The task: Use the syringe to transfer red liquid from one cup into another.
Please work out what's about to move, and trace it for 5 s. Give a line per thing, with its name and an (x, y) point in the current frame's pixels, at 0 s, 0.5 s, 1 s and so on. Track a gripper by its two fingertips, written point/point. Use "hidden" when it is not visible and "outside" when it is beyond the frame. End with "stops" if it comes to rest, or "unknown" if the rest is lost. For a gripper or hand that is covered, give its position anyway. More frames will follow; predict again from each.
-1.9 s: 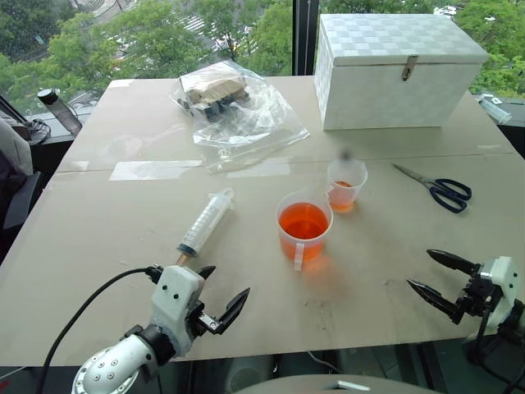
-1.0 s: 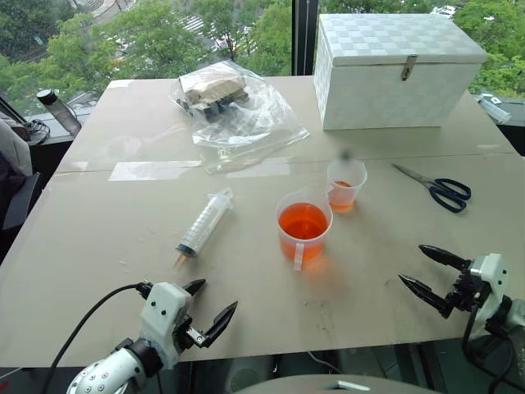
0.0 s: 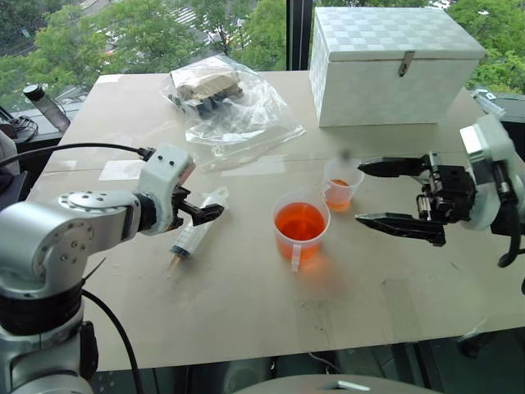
clear plastic syringe: (199, 224) (199, 224) (199, 223) (203, 220) (220, 145) (292, 112) (313, 144) (313, 171) (311, 175) (309, 169) (316, 157)
left gripper: (190, 193)/(224, 208) (189, 205)/(218, 230) (198, 205)/(223, 228) (203, 202)/(224, 221) (219, 131)/(238, 145) (291, 99)/(313, 117) (313, 131)/(332, 154) (314, 158)/(331, 181) (312, 164)/(329, 185) (309, 161)/(326, 181) (315, 151)/(332, 171)
right gripper: (357, 167)/(354, 217) (337, 166)/(336, 222) (345, 168)/(337, 219) (350, 168)/(338, 216) (355, 164)/(342, 209) (406, 85)/(386, 118) (388, 76)/(371, 112) (353, 93)/(336, 133) (323, 118)/(323, 136) (313, 113)/(317, 128) (336, 108)/(339, 122)

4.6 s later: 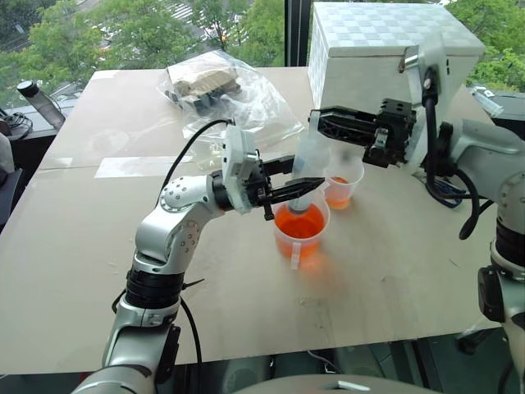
clear plastic syringe: (308, 167) (318, 154) (327, 141) (336, 120) (352, 110) (368, 101) (375, 99) (374, 106) (375, 112) (378, 95) (384, 79)
left gripper: (308, 160)/(326, 180) (316, 149)/(334, 169) (324, 137)/(342, 158) (331, 117)/(350, 140) (349, 107)/(367, 127) (366, 97)/(383, 115) (374, 95)/(390, 112) (373, 100)/(389, 118) (375, 104)/(392, 122) (378, 85)/(396, 102) (384, 68)/(403, 85)
right gripper: (312, 111)/(316, 126) (342, 108)/(345, 121) (373, 104)/(374, 117) (399, 99)/(399, 109) (408, 71)/(399, 81) (418, 43)/(399, 53) (410, 33)/(392, 52) (401, 45)/(396, 58) (406, 61)/(399, 73) (421, 61)/(410, 74) (444, 53)/(432, 64)

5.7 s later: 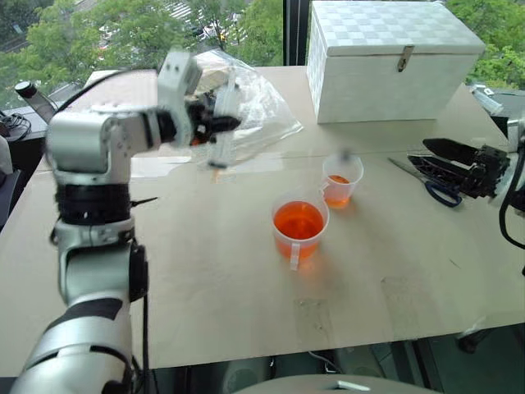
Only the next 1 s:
clear plastic syringe: (224, 125) (215, 200) (211, 213)
left gripper: (221, 109)/(241, 122) (197, 176)/(225, 186) (211, 236)/(240, 256)
right gripper: (422, 141)/(407, 157) (413, 179)/(401, 197) (419, 224)/(400, 249)

